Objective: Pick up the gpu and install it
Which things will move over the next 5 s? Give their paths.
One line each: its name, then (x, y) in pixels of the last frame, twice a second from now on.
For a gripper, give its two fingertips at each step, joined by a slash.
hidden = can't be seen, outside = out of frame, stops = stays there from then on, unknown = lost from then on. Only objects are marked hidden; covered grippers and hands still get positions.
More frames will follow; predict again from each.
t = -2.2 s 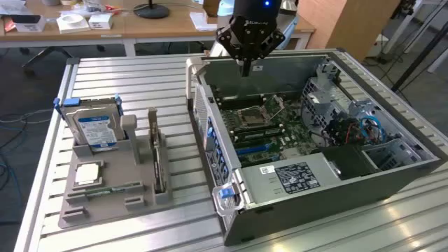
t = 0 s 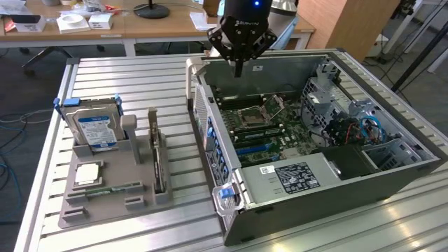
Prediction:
gripper: (235, 75)/(235, 75) (229, 76)/(229, 76) (222, 76)/(222, 76) (215, 77)/(215, 77) (208, 78)/(208, 78) (201, 79)/(201, 79) (193, 80)/(193, 80) (185, 81)/(185, 81) (177, 83)/(176, 83) (169, 84)/(169, 84) (162, 86)/(162, 86)

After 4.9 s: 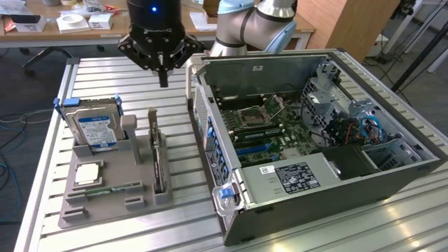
gripper: (163, 85)/(163, 85) (156, 87)/(156, 87) (150, 88)/(150, 88) (148, 89)/(148, 89) (148, 89)/(147, 89) (148, 90)/(148, 90) (148, 94)/(148, 94) (148, 97)/(148, 97) (148, 100)/(148, 100) stops

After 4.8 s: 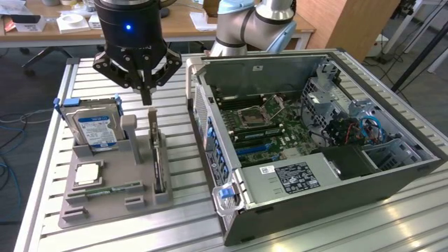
gripper: (148, 103)/(148, 103) (148, 103)/(148, 103) (148, 103)/(147, 103) (151, 103)/(144, 103) (155, 102)/(140, 103) (156, 105)/(141, 106) (156, 109)/(141, 110) (156, 111)/(142, 112) (157, 113)/(142, 114) (157, 117)/(142, 118) (157, 119)/(142, 120)

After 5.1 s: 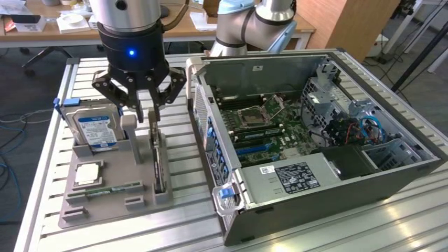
gripper: (157, 119)/(142, 120) (158, 123)/(143, 124) (158, 126)/(144, 127) (159, 129)/(144, 131) (159, 130)/(144, 131) (159, 130)/(144, 131) (161, 130)/(142, 132) (161, 133)/(143, 135) (162, 136)/(144, 138) (162, 139)/(144, 141) (162, 140)/(145, 142)

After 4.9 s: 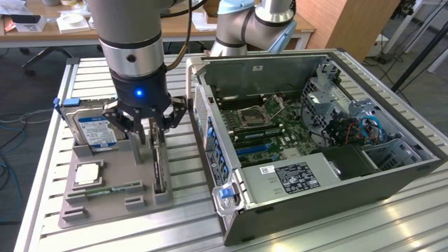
gripper: (162, 140)/(145, 142) (162, 141)/(145, 143) (163, 144)/(145, 146) (163, 146)/(145, 148) (163, 148)/(146, 150) (165, 148)/(148, 150) (166, 149)/(148, 151) (166, 152)/(149, 154) (166, 154)/(149, 156) stops

